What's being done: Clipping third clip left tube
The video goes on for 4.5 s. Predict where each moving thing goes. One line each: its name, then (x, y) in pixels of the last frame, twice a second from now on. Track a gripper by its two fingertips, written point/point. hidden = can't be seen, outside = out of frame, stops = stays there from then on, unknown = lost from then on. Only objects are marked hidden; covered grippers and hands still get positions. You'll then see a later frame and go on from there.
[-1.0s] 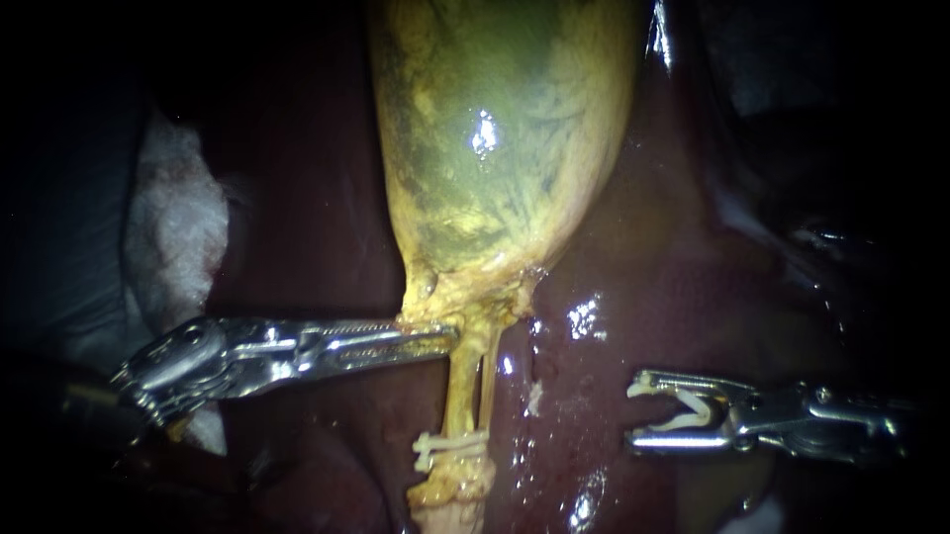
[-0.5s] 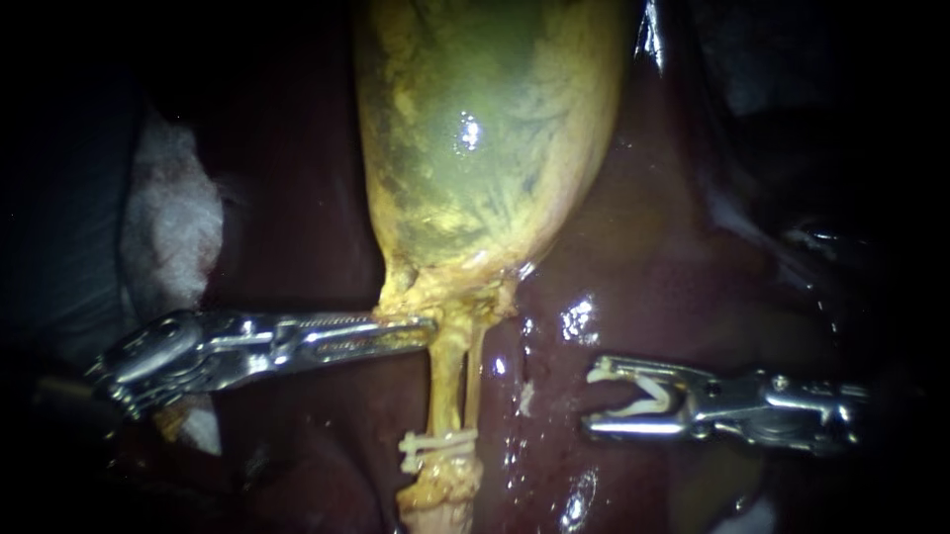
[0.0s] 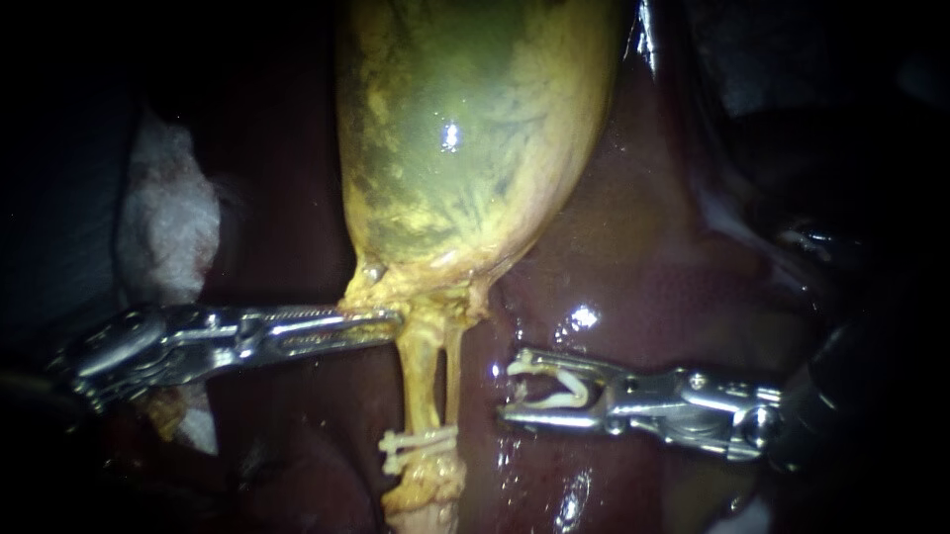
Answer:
white surgical clip: (551, 384) (494, 389) (462, 388) (451, 388) (443, 389) (435, 389) (429, 387) (425, 390) (420, 384) (419, 383)
right gripper: (517, 355)/(497, 412) (456, 362)/(440, 417) (430, 360)/(410, 412) (424, 360)/(400, 411) (423, 361)/(393, 411) (420, 362)/(385, 408) (415, 361)/(375, 402) (412, 365)/(373, 405) (389, 371)/(378, 391) (382, 372)/(377, 387)

